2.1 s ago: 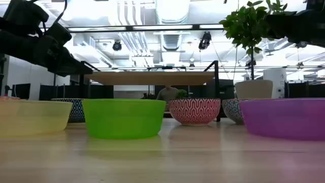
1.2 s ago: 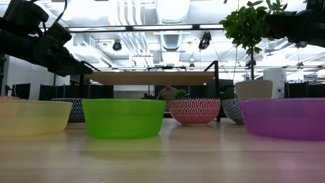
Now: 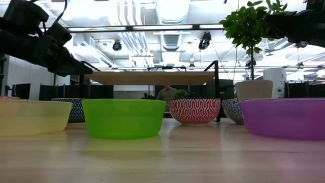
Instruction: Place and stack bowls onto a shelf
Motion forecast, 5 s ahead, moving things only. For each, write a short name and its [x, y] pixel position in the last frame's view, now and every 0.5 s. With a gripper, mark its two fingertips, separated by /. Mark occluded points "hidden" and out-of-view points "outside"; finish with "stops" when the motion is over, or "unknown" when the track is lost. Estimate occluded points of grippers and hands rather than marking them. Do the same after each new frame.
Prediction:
robot's left gripper: [92, 73]/[92, 72] [92, 73]/[92, 72] [92, 73]/[92, 72] [92, 73]/[92, 72] [92, 73]/[92, 72] [98, 53]/[97, 51] [97, 24]/[97, 22] [98, 27]/[98, 25] [98, 9]/[97, 7] outside outside
robot's right gripper: [263, 27]/[263, 27] [263, 27]/[263, 27] [263, 27]/[263, 27] [263, 27]/[263, 27] [263, 27]/[263, 27] [263, 26]/[263, 26] [261, 1]/[261, 1] [249, 10]/[249, 10] [221, 31]/[221, 31] [210, 26]/[210, 26] [206, 38]/[206, 38]

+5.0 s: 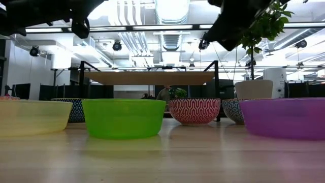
red patterned bowl: [194, 111] [194, 111] [194, 111] [194, 111] [194, 111] [194, 111] [194, 111] [193, 111] [189, 100] [185, 82] [181, 65]
robot's right gripper: [206, 38]/[206, 38] [201, 60]/[201, 60] [204, 76]/[204, 76] [198, 67]/[198, 67] [174, 57]/[174, 57] [176, 56]/[176, 58] [185, 97]/[185, 96] [190, 107]/[190, 106] [181, 86]/[181, 86] [163, 32]/[163, 32] [179, 54]/[179, 54]

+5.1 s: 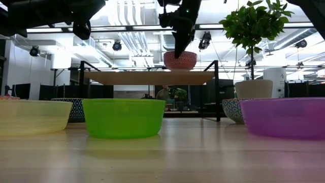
robot's left gripper: [105, 3]/[104, 1] [105, 3]/[104, 1] [105, 3]/[104, 1] [105, 3]/[104, 0] [110, 4]/[108, 1] [126, 0]/outside [81, 74]/[81, 74] [49, 62]/[43, 56] [24, 87]/[1, 80] [17, 120]/outside [2, 100]/[1, 100]
robot's right gripper: [179, 55]/[179, 55] [180, 57]/[180, 57] [181, 60]/[182, 60] [179, 37]/[180, 38] [194, 13]/[193, 15] [219, 23]/[217, 26] [225, 31]/[223, 33] [227, 36]/[225, 38] stops

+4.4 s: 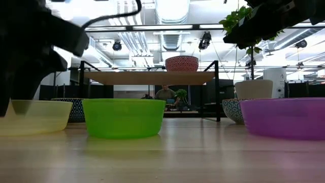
yellow plastic bowl: [24, 118] [24, 118] [24, 118] [24, 118] [23, 118] [26, 104] [54, 51] [116, 43] [121, 59] [119, 64] [117, 68]
robot's left gripper: [19, 115]/outside [0, 113]/outside [37, 20]/[37, 20] [37, 72]/[22, 67] outside outside [32, 26]/[32, 26] [113, 41]/[113, 41] [119, 59]/[119, 59] [119, 59]/[119, 59] [117, 62]/[117, 62]

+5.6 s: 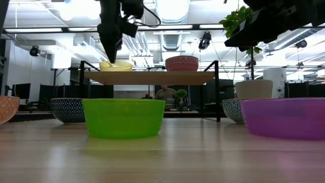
teal patterned bowl: [245, 111] [245, 111] [245, 111] [245, 111] [245, 111] [245, 111] [244, 111] [242, 110] [240, 109] [237, 83] [222, 44]
robot's left gripper: [113, 63]/[112, 63] [124, 30]/[125, 27] outside outside [90, 7]/outside [90, 8]/outside [90, 9]/[82, 1] [90, 9]/[82, 1] [90, 9]/[82, 1] [91, 10]/[83, 2] [93, 8]/[86, 1]
robot's right gripper: [229, 40]/[226, 42] [225, 36]/[223, 39] [220, 14]/[218, 18] [221, 1]/[219, 6] [219, 7]/[217, 11] [225, 55]/[225, 57] [242, 90]/[240, 88] [237, 107]/[237, 103] [236, 122]/[236, 119] [231, 98]/[231, 98] [215, 33]/[215, 34]

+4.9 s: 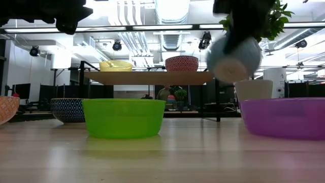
teal patterned bowl: [234, 57] [199, 31] [185, 36] [184, 44] [183, 48] [182, 52] [182, 53] [182, 55] stops
robot's left gripper: [92, 10]/[86, 3] [93, 6]/outside [93, 7]/outside [93, 7]/outside [93, 7]/outside [93, 6]/outside [93, 5]/outside [93, 4]/outside [93, 3]/outside [93, 3]/outside [99, 6]/outside
robot's right gripper: [226, 53]/[225, 54] [183, 13]/[183, 13] [180, 36]/[180, 36] [177, 49]/[177, 49] [178, 51]/[178, 51] [178, 51]/[178, 51] [178, 52]/[178, 52] [177, 46]/[178, 45] [165, 39]/[165, 39] [163, 34]/[163, 34] outside

